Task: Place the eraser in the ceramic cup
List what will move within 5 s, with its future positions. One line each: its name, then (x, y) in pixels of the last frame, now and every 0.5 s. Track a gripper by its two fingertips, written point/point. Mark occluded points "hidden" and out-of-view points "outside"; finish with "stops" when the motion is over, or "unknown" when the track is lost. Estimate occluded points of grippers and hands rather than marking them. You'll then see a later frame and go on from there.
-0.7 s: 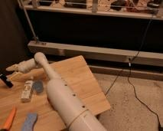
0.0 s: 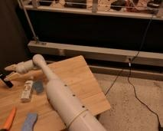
black eraser: (6, 80) (6, 80) (6, 80) (6, 80) (9, 77) (17, 73) (22, 71) (27, 69) (30, 70) (32, 71) (31, 74)
robot's right gripper: (3, 81)/(3, 70) (2, 83)/(2, 71) (0, 84)/outside outside (1, 76)/(1, 75) (12, 69)/(12, 68) (19, 65)/(19, 64) (23, 65)/(23, 65) (26, 66)/(25, 65) (27, 68)/(26, 67) (26, 71)/(25, 70)

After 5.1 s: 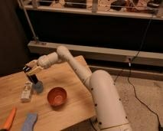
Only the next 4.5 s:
black eraser: (31, 75) (31, 76) (32, 77) (33, 78) (34, 79) (34, 80) (35, 81) (36, 82) stops
robot's right gripper: (26, 71)/(25, 70) (26, 74)/(26, 73) (27, 75)/(27, 74) (29, 75)/(28, 75) (29, 76)/(29, 75) (31, 81)/(28, 73) (34, 84)/(28, 71) (34, 85)/(28, 72) (34, 85)/(28, 71) (37, 78)/(31, 64)

